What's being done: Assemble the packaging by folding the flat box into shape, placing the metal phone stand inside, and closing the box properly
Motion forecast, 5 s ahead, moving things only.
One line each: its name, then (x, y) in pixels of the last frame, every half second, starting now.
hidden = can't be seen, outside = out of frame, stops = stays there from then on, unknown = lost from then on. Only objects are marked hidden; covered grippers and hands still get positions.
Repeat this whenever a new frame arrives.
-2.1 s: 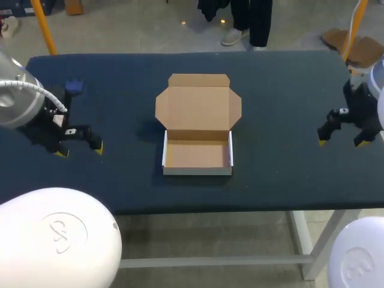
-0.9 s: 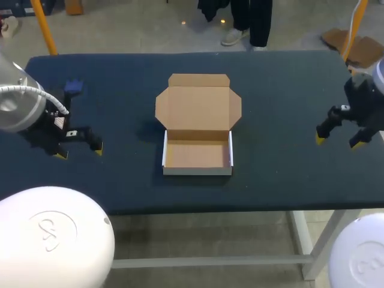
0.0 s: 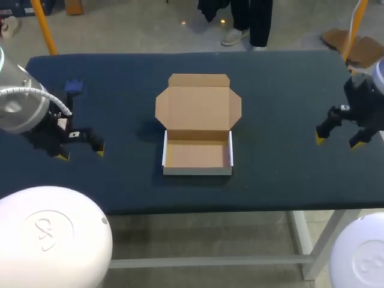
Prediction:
robot's left gripper: (82, 151) (82, 152) (81, 151) (82, 147) (78, 144) (76, 141) (76, 138) (74, 136) (72, 129) (72, 123) (71, 118)

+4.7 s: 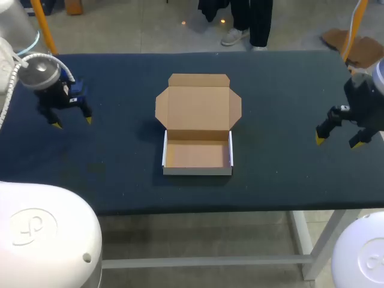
robot's left gripper: (73, 121) (70, 117) (71, 116) (70, 114) (67, 114) (65, 111) (66, 106) (65, 102) (67, 100) (69, 97) (69, 95)

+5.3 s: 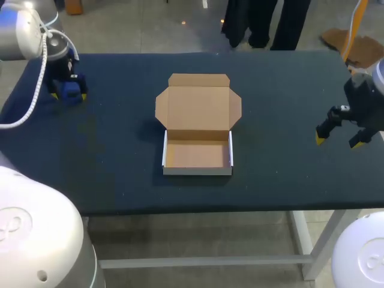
dark metal phone stand: (73, 88) (73, 88) (73, 88) (73, 88) (73, 87) (73, 86) (72, 85) (70, 83) (70, 81) (75, 83) (82, 91)
robot's left gripper: (70, 94) (71, 93) (71, 92) (72, 90) (73, 88) (73, 86) (73, 86) (71, 82) (70, 80) (77, 84) (82, 91)
robot's right gripper: (338, 141) (338, 141) (338, 141) (338, 141) (338, 141) (338, 141) (338, 141) (338, 141) (336, 140) (325, 144) (322, 158)

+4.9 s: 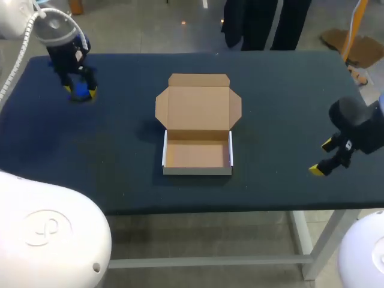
dark metal phone stand: (80, 89) (89, 100) (96, 108) (102, 109) (111, 107) (125, 115) (147, 129) (170, 136) (187, 140) (195, 143) (200, 145)
robot's left gripper: (82, 90) (89, 99) (98, 106) (103, 106) (113, 102) (127, 111) (151, 126) (173, 132) (189, 135) (199, 141) (202, 141)
robot's right gripper: (322, 157) (322, 158) (306, 155) (294, 155) stops

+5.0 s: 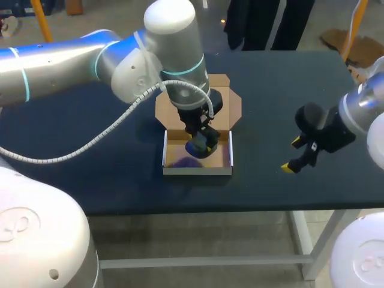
dark metal phone stand: (200, 145) (195, 148) (192, 151) (192, 153) (192, 153) (193, 153) (193, 153) (193, 153) (193, 153) (193, 155) (193, 162)
cardboard mailer box: (198, 125) (198, 125) (198, 125) (198, 125) (198, 125) (198, 125) (198, 125) (198, 125) (198, 125) (198, 127) (197, 134)
robot's left gripper: (202, 141) (197, 142) (196, 146) (194, 149) (196, 147) (197, 145) (195, 143) (191, 147) (194, 157) (195, 166) (195, 177)

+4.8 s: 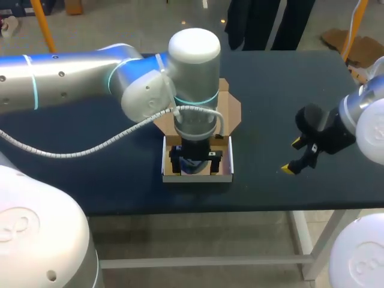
dark metal phone stand: (193, 159) (194, 167) stops
cardboard mailer box: (197, 131) (197, 139) stops
robot's left gripper: (195, 173) (196, 182) (196, 168) (175, 156) (147, 143) (145, 143) (137, 133) (136, 122) (138, 117) (141, 117) (144, 113)
robot's right gripper: (293, 156) (293, 156) (293, 156) (293, 156) (293, 156) (292, 156) (280, 141) (274, 124) (273, 122) (260, 107) (248, 94)

